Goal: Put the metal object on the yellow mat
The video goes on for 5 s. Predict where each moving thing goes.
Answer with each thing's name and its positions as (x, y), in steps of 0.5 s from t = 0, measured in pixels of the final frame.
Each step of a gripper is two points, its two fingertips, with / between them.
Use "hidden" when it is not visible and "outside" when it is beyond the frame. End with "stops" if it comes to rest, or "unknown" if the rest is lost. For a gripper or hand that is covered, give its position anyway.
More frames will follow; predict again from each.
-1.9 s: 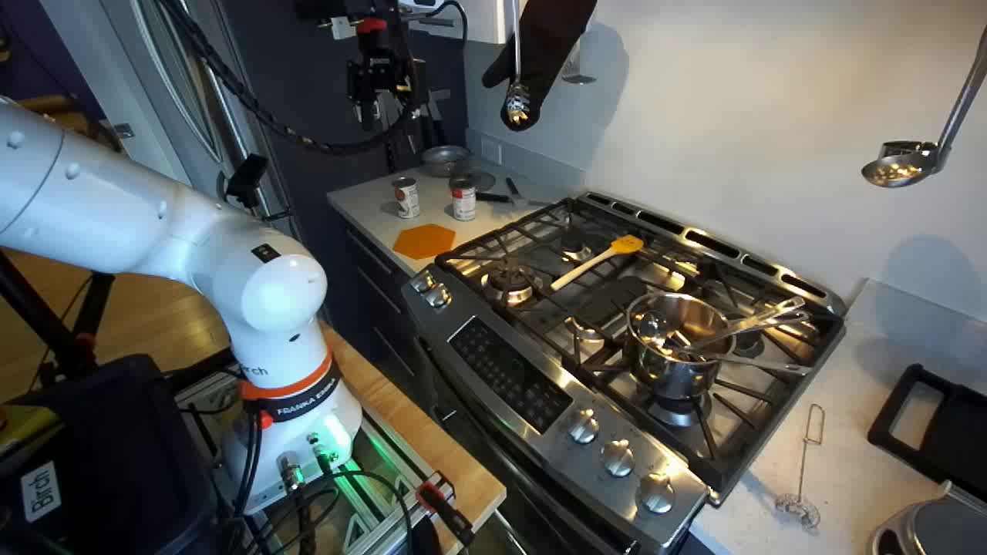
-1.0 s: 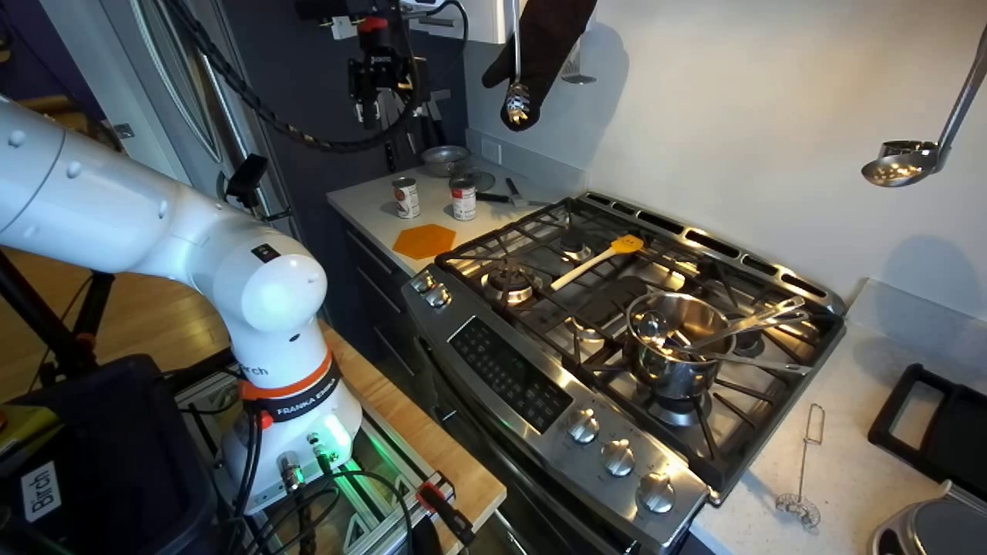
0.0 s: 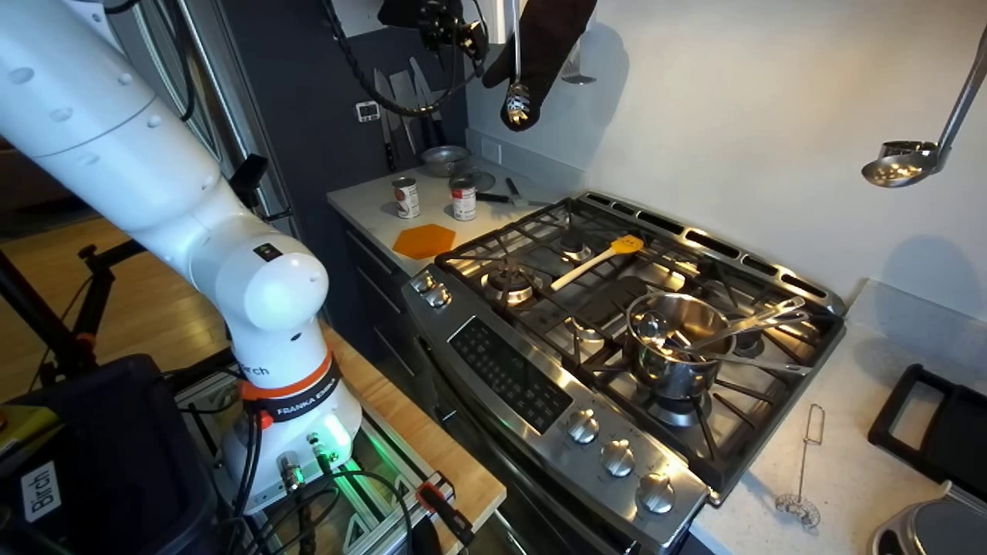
metal pasta spoon: (517, 65) (517, 65) (517, 65) (517, 65) (517, 65) (523, 63) (528, 61) (528, 55) (529, 49) (533, 52) (535, 56)
gripper: (482, 74)/(451, 69) (515, 54)/(487, 48) (520, 54)/(492, 47) (525, 34)/(500, 27) (529, 19)/(506, 12) (533, 12)/(519, 9) (532, 11)/(530, 11) (533, 6)/(532, 6) outside (538, 2)/(537, 2) (538, 12)/(537, 12)

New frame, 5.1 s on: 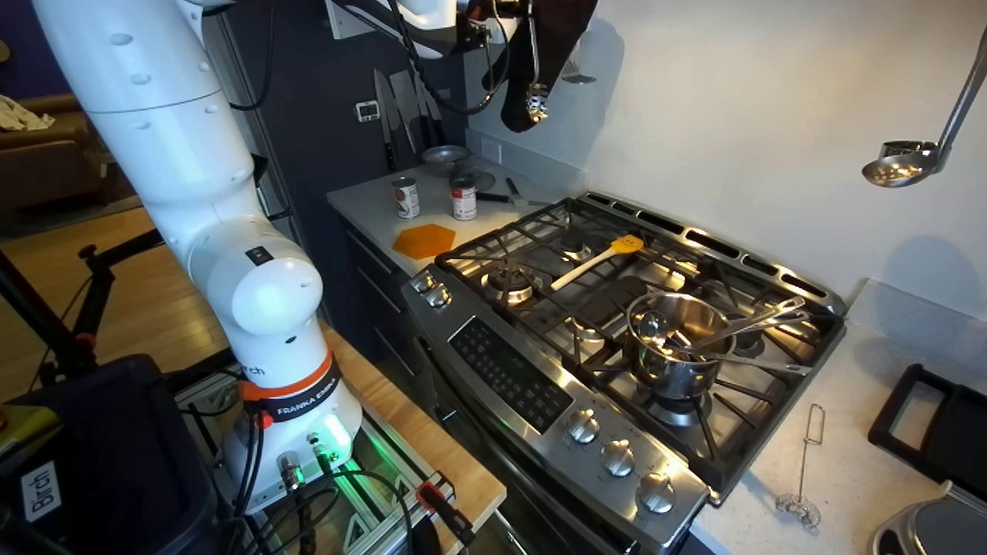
metal pasta spoon: (535, 57) (541, 55) (546, 54) (552, 52) (559, 50) (565, 51) (543, 96) (521, 141) (475, 165) (444, 175) (442, 179)
gripper: (539, 12)/(538, 12) (544, 9)/(543, 9) (543, 5)/(542, 5) outside/(549, 1) outside outside (579, 50)/(579, 51) (556, 113)/(556, 113) (502, 151)/(501, 151) (469, 171)/(469, 170) (470, 183)/(469, 183)

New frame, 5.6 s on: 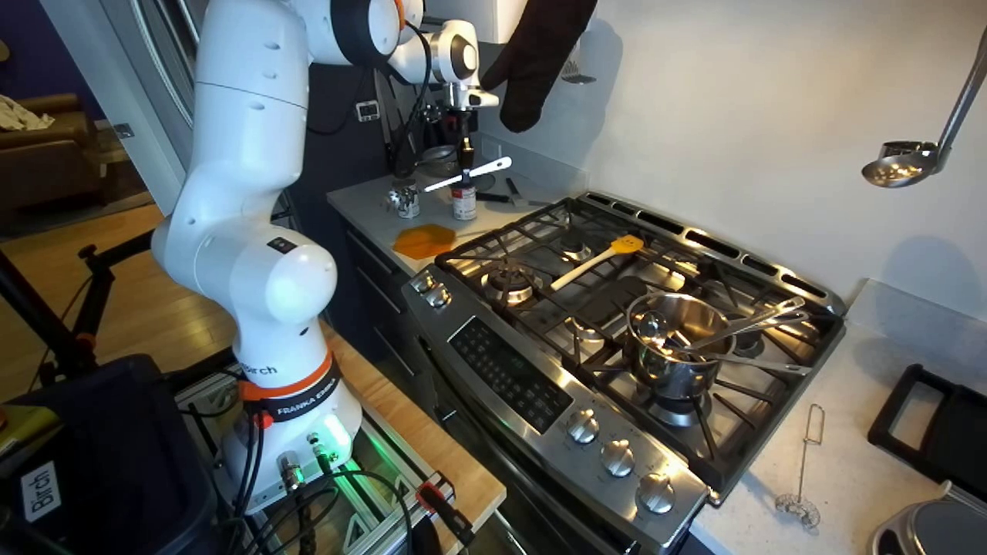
metal pasta spoon: (441, 183) (436, 200) (435, 212) (439, 218) (442, 223) stops
gripper: (469, 184)/(468, 183) (459, 205)/(459, 205) (461, 211)/(461, 210) (468, 218)/(468, 218) (469, 223)/(469, 223) (472, 225)/(471, 225) (474, 227)/(472, 226) (477, 222)/(474, 221) (487, 202)/(475, 197) (496, 198)/(475, 189) (478, 185)/(450, 178)

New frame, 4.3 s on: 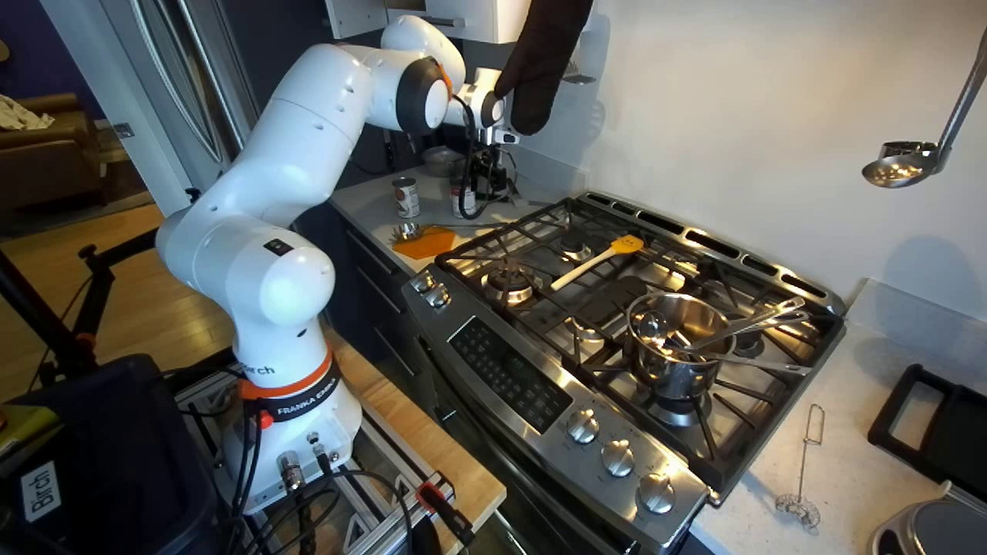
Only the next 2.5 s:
gripper: (496, 201)/(477, 192) (486, 187)/(459, 180) (476, 180)/(448, 171) (481, 179)/(454, 164) (483, 169)/(456, 149) unknown

